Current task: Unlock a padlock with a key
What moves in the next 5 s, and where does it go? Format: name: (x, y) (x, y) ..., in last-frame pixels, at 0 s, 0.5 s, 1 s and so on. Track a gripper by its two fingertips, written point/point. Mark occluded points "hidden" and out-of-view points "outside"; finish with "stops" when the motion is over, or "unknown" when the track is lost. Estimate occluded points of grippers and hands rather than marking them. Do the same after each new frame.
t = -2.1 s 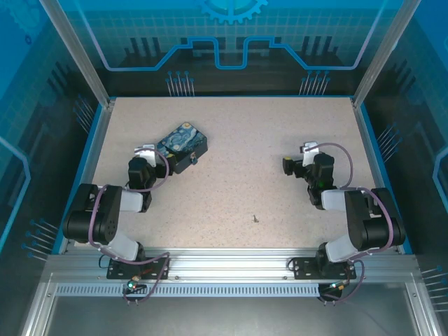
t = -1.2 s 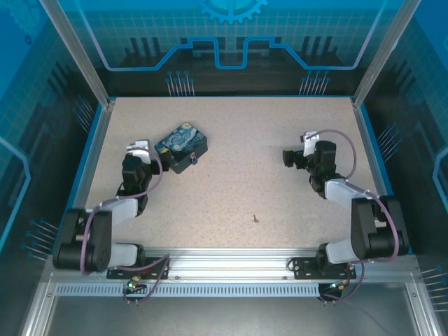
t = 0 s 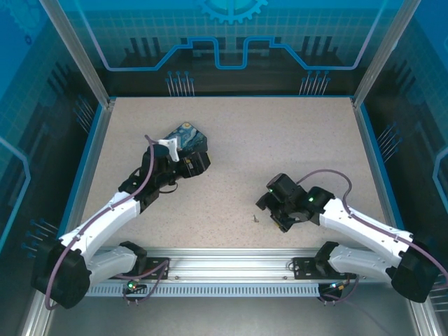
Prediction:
small metal key: (255, 219) (255, 219) (255, 219) (255, 219) (255, 219) (255, 219) (254, 219) (259, 213) (251, 188) (244, 174) (240, 170)
robot's left gripper: (187, 159)/(207, 155) (187, 160)/(207, 156) (185, 158)/(204, 155) (184, 159)/(204, 157) (184, 159)/(204, 157) (184, 161)/(204, 158) (183, 163)/(203, 161) (181, 163)/(202, 161) (194, 163)/(209, 162) (223, 163)/(232, 164) (229, 162)/(237, 163)
robot's right gripper: (262, 205)/(275, 220) (256, 210)/(265, 226) (254, 214)/(258, 222) (253, 216)/(257, 224) (256, 217)/(260, 224) (256, 217)/(258, 222) (256, 219)/(256, 219) (264, 214)/(264, 214) (256, 187)/(256, 187) (244, 169)/(244, 169) (242, 169)/(242, 169)

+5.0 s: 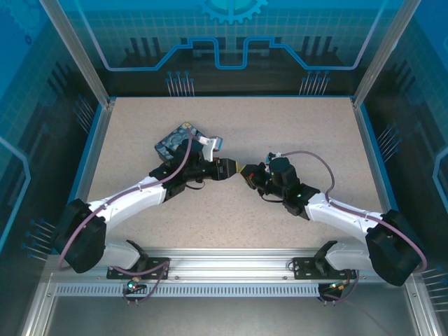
small metal key: (239, 170) (239, 170) (237, 169) (234, 161) (232, 155) (237, 161) (237, 161) (237, 161) (238, 162) (245, 165) (251, 168)
robot's left gripper: (229, 162)/(237, 163) (231, 162)/(237, 162) (234, 162)/(235, 162) (227, 152)/(227, 152) (231, 147)/(231, 147) (235, 152)/(235, 152) (235, 152)/(235, 153) (235, 153)/(235, 153) (229, 143)/(235, 152) (197, 119)/(215, 122) (197, 128)/(216, 130)
robot's right gripper: (242, 168)/(242, 169) (241, 169)/(241, 169) (240, 167)/(240, 167) (235, 167)/(240, 173) (249, 161)/(255, 154) (239, 162)/(242, 154) (235, 161)/(236, 156) (236, 160)/(236, 160) (239, 162)/(239, 162) (248, 166)/(248, 166) (254, 169)/(254, 169)

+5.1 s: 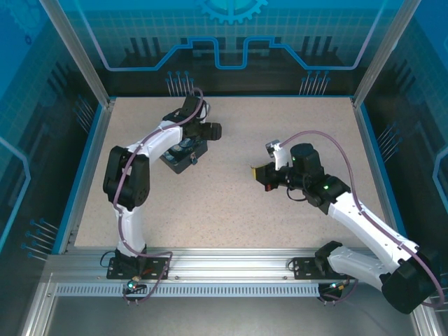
blue Starry Night tin box: (181, 148) (186, 147) (206, 146) (218, 145) (218, 145) (228, 157) (238, 168) stops
small blue padlock: (194, 160) (194, 161) hidden hidden (204, 155) (213, 167) (223, 179) (226, 182) stops
small metal key: (252, 168) (253, 167) (256, 166) (259, 167) (263, 168) (266, 169) (272, 170) (268, 172) (255, 174) stops
robot's left gripper: (197, 129)/(216, 131) (203, 133)/(221, 136) (217, 149)/(235, 153) (222, 138)/(241, 142) (215, 142)/(234, 145) (223, 156)/(242, 160) (241, 168)/(259, 172) (208, 159)/(226, 161) (210, 173)/(225, 175) (216, 174)/(227, 177) (221, 174)/(229, 178)
robot's right gripper: (255, 169)/(255, 169) (257, 168)/(257, 168) (258, 167)/(258, 167) (261, 168)/(261, 168) (266, 169)/(266, 169) (268, 170)/(268, 170) (277, 171)/(277, 171) (271, 174)/(271, 174) (257, 176)/(257, 176) (257, 174)/(257, 174) (256, 172)/(256, 172)

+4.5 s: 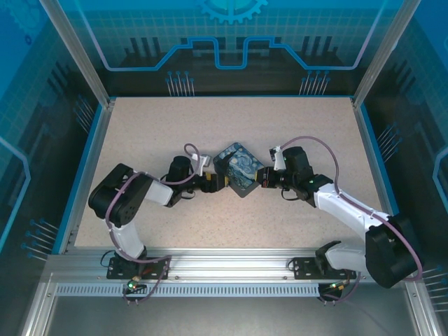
blue Starry Night tin box: (239, 169) (241, 169) (242, 168) (242, 168) (243, 168) (244, 167) (245, 166) (247, 167) (249, 170) (251, 172) (254, 171)
small blue padlock: (227, 182) (229, 182) (230, 182) (231, 182) (232, 182) (234, 182) (236, 182) (237, 183) (239, 185) (242, 188) (247, 188)
small metal key: (255, 173) (254, 172) (251, 171) (249, 170) (247, 170) (247, 170) (247, 170) (248, 170) (256, 175) (266, 193) (261, 202)
robot's left gripper: (216, 174)/(227, 177) (221, 174)/(229, 178) (224, 174)/(232, 178) (225, 174)/(232, 178) (227, 175)/(234, 179) (230, 175)/(236, 180) (234, 176)/(239, 180) (235, 176)/(238, 178) (237, 183)/(240, 184) (239, 186)/(242, 186) (244, 185)/(247, 185)
robot's right gripper: (257, 174)/(257, 174) (256, 172)/(256, 172) (255, 173)/(255, 173) (247, 170)/(247, 170) (248, 172)/(248, 172) (248, 172)/(249, 172) (249, 172)/(249, 172) (249, 172)/(249, 172) (258, 172)/(258, 172) (268, 196)/(268, 196) (262, 205)/(262, 205)

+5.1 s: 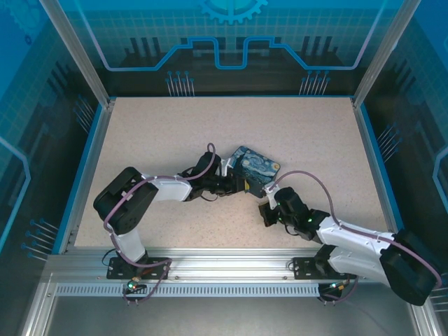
blue Starry Night tin box: (254, 171) (255, 170) (255, 170) (254, 169) (253, 167) (253, 165) (252, 162) stops
small blue padlock: (247, 188) (248, 187) (249, 187) (249, 186) (249, 183) (249, 181) (250, 179) stops
small metal key: (260, 203) (256, 197) (254, 193) (253, 192) (254, 188) (253, 185) (252, 183) (253, 183) (255, 184) (255, 183) (254, 180)
robot's left gripper: (244, 185)/(247, 185) (246, 185)/(248, 184) (246, 185)/(248, 184) (246, 184)/(248, 183) (246, 180)/(249, 179) (247, 178)/(249, 177) (246, 176)/(249, 175) stops
robot's right gripper: (261, 204)/(262, 204) (256, 197)/(256, 197) (256, 195)/(256, 195) (255, 193)/(255, 193) (255, 189)/(255, 189) (253, 185)/(253, 185) (251, 183)/(254, 182) (259, 182)/(266, 179) (256, 186)/(260, 186) (254, 182)/(257, 182) (255, 180)/(255, 180)

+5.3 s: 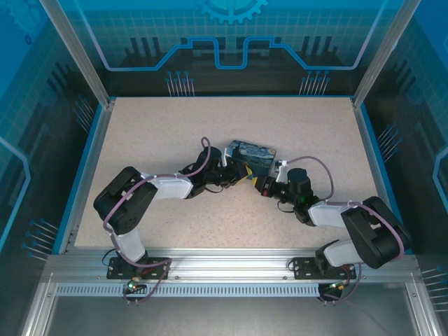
small blue padlock: (250, 176) (250, 174) (250, 176) (248, 181) (244, 187) (243, 188) (244, 188) (244, 188) (245, 188) (245, 188) (241, 186)
small metal key: (253, 178) (253, 177) (252, 179) (252, 184) (247, 191) (246, 192) (246, 192) (247, 192) (247, 192) (247, 192) (243, 190)
robot's left gripper: (248, 172)/(250, 170) (248, 170)/(250, 169) (248, 172)/(252, 169) (236, 182)/(245, 176) (235, 188)/(241, 181) (236, 189)/(242, 182) (241, 186)/(245, 181) (243, 186)/(245, 183) (243, 185)/(244, 183) (242, 183)/(242, 183) (239, 181)/(240, 180)
robot's right gripper: (254, 178)/(254, 178) (254, 177)/(254, 177) (254, 180)/(254, 180) (254, 183)/(254, 183) (249, 191)/(249, 192) (248, 192)/(248, 192) (247, 193)/(248, 193) (248, 192)/(248, 193) (248, 192)/(250, 194) (257, 194)/(266, 192) (247, 196)/(254, 189)

